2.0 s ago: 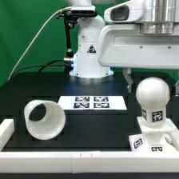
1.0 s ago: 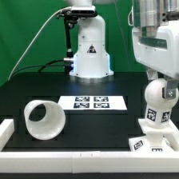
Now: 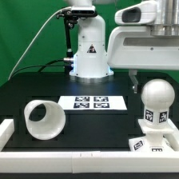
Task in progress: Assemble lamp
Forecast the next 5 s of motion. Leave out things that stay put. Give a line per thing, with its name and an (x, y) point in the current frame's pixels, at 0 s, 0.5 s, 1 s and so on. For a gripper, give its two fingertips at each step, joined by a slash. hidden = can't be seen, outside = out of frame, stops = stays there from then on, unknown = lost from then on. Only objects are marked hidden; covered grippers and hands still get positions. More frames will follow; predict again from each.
white lamp base: (153, 142) (153, 142) (153, 142) (153, 142) (153, 141) (153, 141) (152, 141) (153, 141) (153, 141) (153, 141) (150, 139)
gripper: (142, 93)/outside (140, 95)/(173, 92) (141, 96)/(166, 89) (155, 101)/(164, 91) (153, 100)/(162, 92) (146, 98)/(171, 95) (140, 96)/(171, 96) (141, 94)/(172, 99) (146, 92)/(170, 100) (154, 92)/(159, 102) (161, 90)/(157, 100)

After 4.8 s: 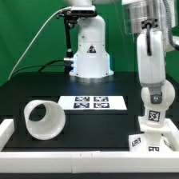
white lamp bulb: (157, 103) (150, 102) stops
white lamp base: (152, 139) (147, 140) stops
gripper: (157, 91)/(157, 101) (161, 90)/(157, 102) (155, 68)/(157, 76) (152, 71)/(156, 80) (107, 66)/(127, 69) (100, 69)/(131, 69) (59, 81)/(96, 77) (49, 87)/(85, 81) (7, 105)/(42, 99) (5, 112)/(40, 106) (4, 117)/(38, 116)

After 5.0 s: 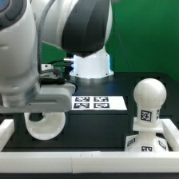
white lamp shade: (44, 119) (44, 119) (42, 120) (38, 114) (45, 100) (49, 104) (55, 103) (60, 106) (60, 110) (48, 110) (40, 110)
gripper: (4, 117)/(38, 116) (3, 117)/(36, 117) (5, 112)/(37, 112) (20, 113)/(22, 113) (28, 103)/(30, 103) (38, 109)/(40, 109) (60, 94)/(61, 94) (74, 98)/(74, 98) (79, 100)/(78, 100) (69, 101)/(68, 101) (62, 104)/(61, 104)

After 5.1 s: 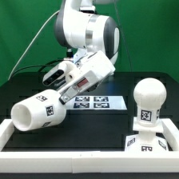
white lamp shade: (39, 110) (51, 112) (60, 113) (61, 114) (63, 115) (66, 116) (63, 115) (61, 115) (63, 115) (63, 115) (61, 115)
gripper: (61, 103)/(60, 104) (80, 106)/(79, 106) (83, 107)/(81, 107) (91, 106)/(73, 109) (94, 105)/(71, 110) (94, 105)/(71, 110) (103, 102)/(80, 107) (123, 92)/(100, 99) (118, 62)/(95, 73) (110, 44)/(87, 58) (107, 38)/(92, 55)

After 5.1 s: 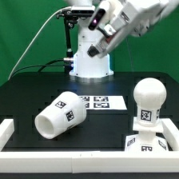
gripper: (104, 36)/(92, 52) (91, 33)/(80, 49) (84, 43)/(80, 57) (77, 48)/(85, 51) (67, 57)/(87, 54) (50, 65)/(78, 55) (31, 65)/(64, 60) (33, 61)/(61, 56) (20, 62)/(49, 60) (16, 64)/(45, 66) (13, 69)/(42, 72)

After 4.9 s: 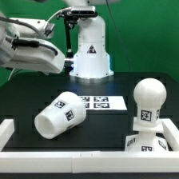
gripper: (13, 69)/(42, 72) (12, 75)/(39, 81) (9, 85)/(36, 91) (6, 100)/(32, 107) (8, 108)/(33, 117) (12, 115)/(37, 125) (14, 113)/(38, 123) (16, 114)/(38, 125) (21, 113)/(38, 127) (25, 117)/(33, 123) (31, 118)/(31, 119)

